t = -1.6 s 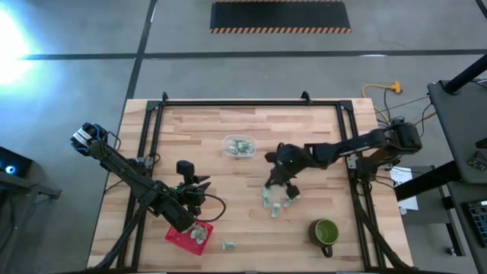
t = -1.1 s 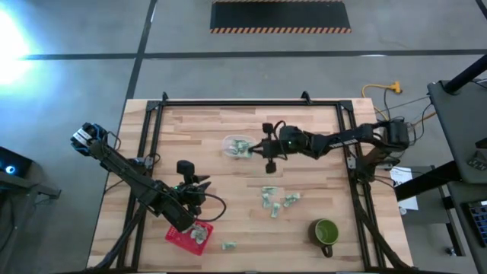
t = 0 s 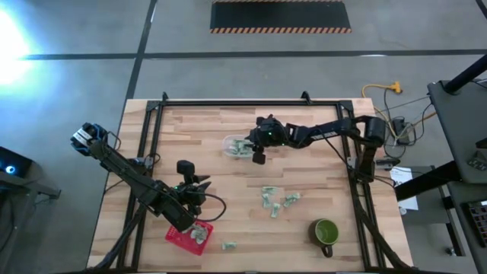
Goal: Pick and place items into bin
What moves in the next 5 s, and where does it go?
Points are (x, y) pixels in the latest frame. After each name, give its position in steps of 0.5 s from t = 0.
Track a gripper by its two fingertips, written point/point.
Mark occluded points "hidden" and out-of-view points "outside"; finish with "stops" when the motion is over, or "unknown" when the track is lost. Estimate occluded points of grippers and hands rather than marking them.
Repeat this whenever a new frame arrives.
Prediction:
robot's left gripper: (210, 176)/(210, 180) (220, 202)/(219, 207) (228, 230)/(226, 235) (229, 238)/(227, 243) (232, 241)/(231, 247) (233, 240)/(232, 245) (230, 244)/(229, 249) (230, 242)/(229, 249) (231, 240)/(228, 250) (229, 241)/(228, 248) (230, 244)/(229, 245)
robot's right gripper: (244, 145)/(245, 140) (256, 153)/(256, 146) (278, 159)/(277, 152) (287, 157)/(287, 150) stops

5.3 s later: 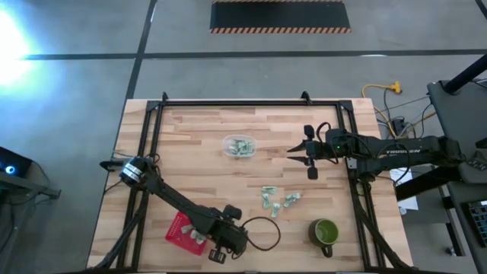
robot's left gripper: (233, 238)/(232, 239) (216, 222)/(216, 223) (198, 231)/(198, 232) (195, 222)/(195, 224) (198, 220)/(197, 226) (218, 192)/(218, 197) (220, 186)/(220, 191) stops
robot's right gripper: (287, 157)/(287, 153) (287, 157)/(287, 153) (287, 157)/(287, 153) (287, 157)/(287, 153) (288, 164)/(288, 161) (281, 181)/(279, 177) (272, 187)/(269, 180) (270, 194)/(268, 186) (269, 192)/(267, 184) (269, 191)/(267, 186) (268, 187)/(268, 187)

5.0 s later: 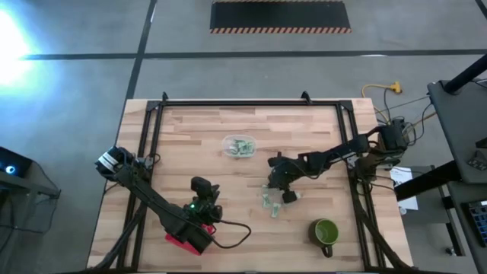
green wrapped candy: (269, 186) (258, 161) (250, 146) (245, 146) stops
robot's left gripper: (219, 185)/(219, 190) (219, 183)/(220, 187) (219, 183)/(220, 187) (219, 183)/(220, 187) (219, 183)/(220, 187) (220, 184)/(221, 189) (221, 184)/(222, 188) (220, 183)/(221, 188) (220, 183)/(221, 187) (213, 174)/(214, 179) (208, 173)/(209, 179)
robot's right gripper: (268, 187)/(268, 187) (253, 158)/(253, 157) (250, 145)/(250, 145) (245, 146)/(245, 146) (246, 148)/(246, 142) (263, 170)/(261, 163) (273, 194)/(270, 189) (268, 202)/(265, 196) (268, 205)/(264, 198) (267, 208)/(264, 202) (266, 211)/(262, 205)

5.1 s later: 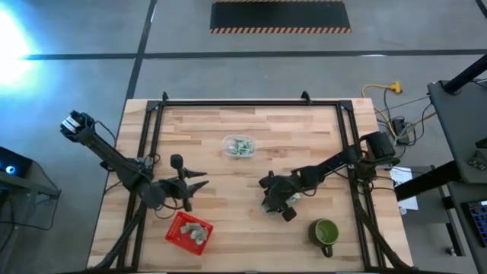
green wrapped candy: (265, 205) (266, 204) (251, 180) (245, 148) stops
robot's right gripper: (266, 211)/(262, 205) (263, 205)/(263, 205) (249, 179)/(249, 179) (244, 148)/(244, 148) (242, 145)/(242, 145) (241, 147)/(241, 142) (263, 178)/(259, 171) (277, 204)/(273, 198) (278, 211)/(273, 205) (278, 213)/(273, 205) (277, 215)/(272, 206)

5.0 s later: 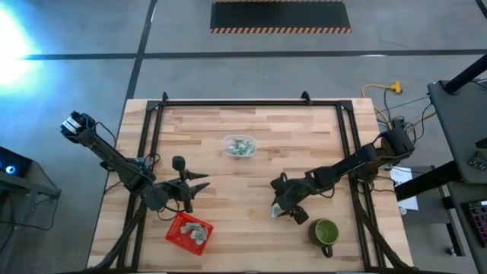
green wrapped candy: (275, 210) (274, 211) (272, 211) (259, 193) (248, 148) (242, 145) stops
robot's right gripper: (277, 215)/(272, 206) (275, 217)/(269, 209) (272, 213)/(272, 212) (256, 194)/(256, 194) (246, 150)/(246, 150) (242, 145)/(242, 145) (240, 143)/(240, 143) (241, 146)/(241, 140) (266, 172)/(263, 166) (284, 195)/(281, 191) (286, 194)/(284, 189)

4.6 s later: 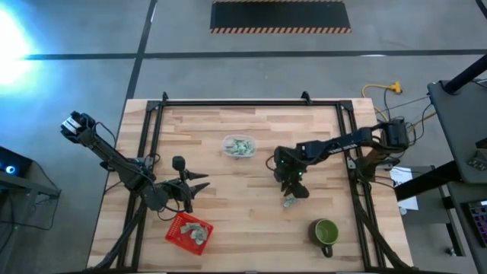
green wrapped candy: (293, 197) (291, 198) (289, 199) (288, 199) (288, 199) (288, 199) (279, 186) (258, 158) (247, 144) stops
robot's right gripper: (284, 196)/(282, 192) (288, 193)/(286, 189) (291, 200)/(290, 195) (289, 200)/(288, 195) (290, 199)/(288, 194) (289, 197)/(289, 197) (281, 188)/(281, 188) (257, 158)/(257, 158) (247, 144)/(247, 144) (241, 143)/(241, 143) (243, 143)/(243, 142)

